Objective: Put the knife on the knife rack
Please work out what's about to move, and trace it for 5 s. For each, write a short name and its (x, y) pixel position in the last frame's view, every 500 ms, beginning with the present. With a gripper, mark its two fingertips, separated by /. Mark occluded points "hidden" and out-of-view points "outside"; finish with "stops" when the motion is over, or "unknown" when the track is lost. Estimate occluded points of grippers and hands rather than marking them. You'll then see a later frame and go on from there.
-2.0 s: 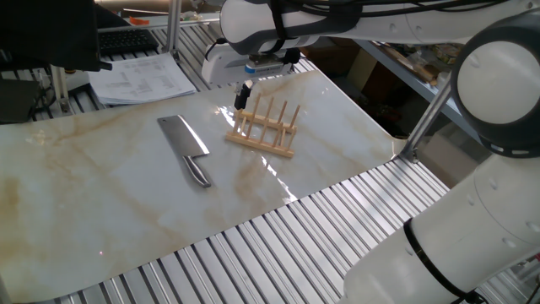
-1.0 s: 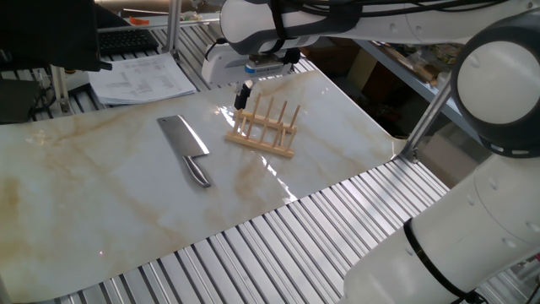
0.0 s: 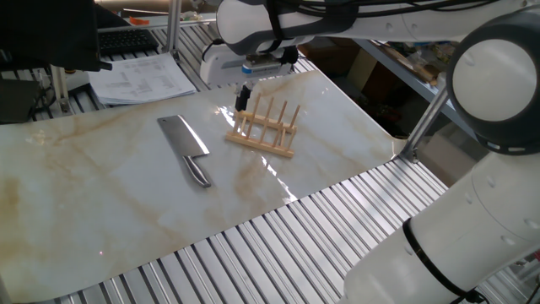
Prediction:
gripper: (240, 110)/(240, 110) (240, 115)/(240, 115) (239, 116)/(239, 116) (239, 118)/(239, 118) (238, 121)/(238, 121) (233, 132)/(233, 132) (233, 136)/(233, 136) (232, 139)/(232, 139) (231, 141)/(231, 141) (232, 141)/(232, 141) (221, 142)/(221, 142)

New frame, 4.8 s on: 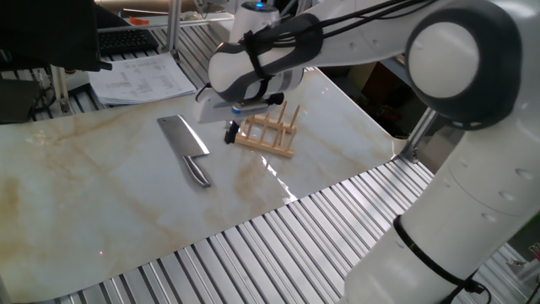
gripper: (230, 142)/(230, 142) (212, 142)/(212, 142) (204, 146)/(204, 146) (204, 146)/(204, 146) (197, 151)/(197, 151) (192, 155)/(192, 155) stops

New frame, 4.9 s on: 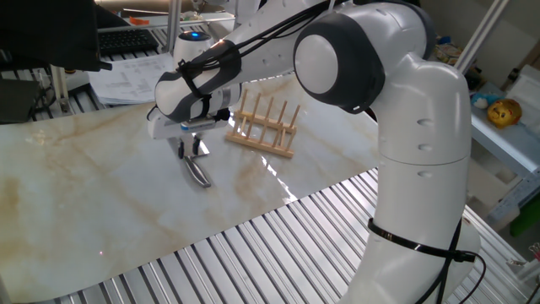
gripper: (188, 156)/(188, 156) (188, 156)/(188, 156) (202, 153)/(173, 159) (202, 155)/(174, 162) (203, 159)/(175, 166) stops

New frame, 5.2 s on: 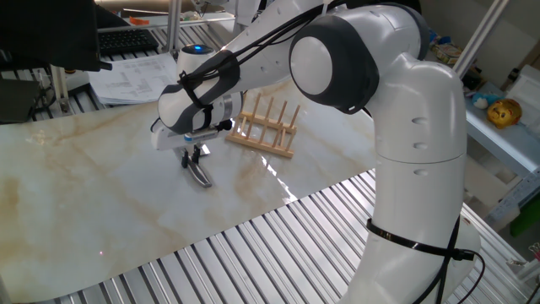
steel cleaver knife: (186, 145) (186, 145) (186, 144) (188, 135) (190, 125) (193, 115) (201, 105) (213, 96) (225, 92) (232, 92) (236, 93)
gripper: (203, 161)/(176, 169) (203, 161)/(176, 169) (193, 164)/(187, 165) (194, 158)/(187, 160) (196, 148)/(189, 149) (199, 135)/(192, 136) (204, 122)/(197, 121) (213, 112)/(206, 112) (224, 107)/(217, 107) (228, 107)/(221, 106) (229, 107)/(223, 104)

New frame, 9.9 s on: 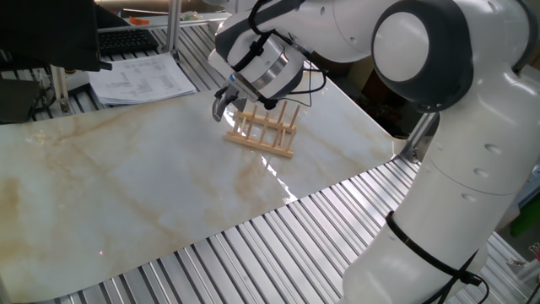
steel cleaver knife: (236, 89) (237, 90) (240, 91) (240, 93) (241, 95) (241, 97) stops
gripper: (224, 103)/(218, 98) (224, 104)/(219, 100) (227, 104)/(222, 100) (226, 107)/(221, 102) (228, 108)/(223, 104) (228, 109)/(223, 105) (227, 108)/(223, 103) (227, 109)/(222, 104) (228, 112)/(223, 107) stops

